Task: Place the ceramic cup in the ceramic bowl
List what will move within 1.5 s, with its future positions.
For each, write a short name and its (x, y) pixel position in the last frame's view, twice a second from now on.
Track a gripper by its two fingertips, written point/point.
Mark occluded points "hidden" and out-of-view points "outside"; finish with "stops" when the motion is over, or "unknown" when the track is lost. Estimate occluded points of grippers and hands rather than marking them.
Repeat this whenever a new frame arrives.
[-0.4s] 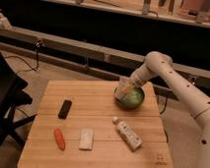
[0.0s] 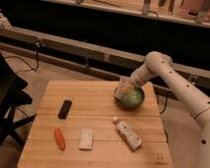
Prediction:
white ceramic cup: (123, 88) (125, 88) (128, 88) (130, 88)
robot gripper: (123, 93)/(120, 86) (125, 93)/(122, 86) (129, 93)/(125, 86) (132, 93)/(126, 87)

